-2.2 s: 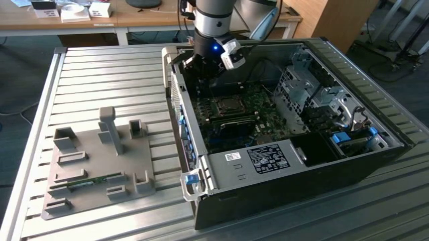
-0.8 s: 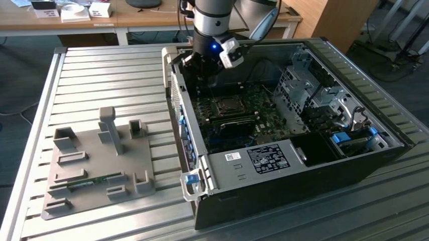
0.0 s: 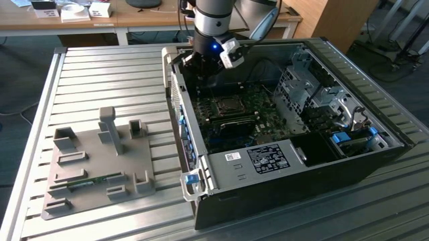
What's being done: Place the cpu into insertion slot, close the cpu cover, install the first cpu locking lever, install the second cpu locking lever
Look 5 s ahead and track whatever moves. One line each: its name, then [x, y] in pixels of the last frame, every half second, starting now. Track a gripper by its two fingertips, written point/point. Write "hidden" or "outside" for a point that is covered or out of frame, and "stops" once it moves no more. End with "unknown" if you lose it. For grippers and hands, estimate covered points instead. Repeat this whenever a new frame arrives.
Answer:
metal cpu locking lever: [212, 90] [215, 90] [218, 90] [220, 91] [223, 91] stops
gripper: [205, 84]/[205, 84] [207, 84]/[207, 84] [210, 83]/[210, 83] [214, 83]/[214, 83] [218, 82]/[218, 82] [218, 82]/[218, 82] [221, 82]/[221, 82] [224, 82]/[224, 82] stops

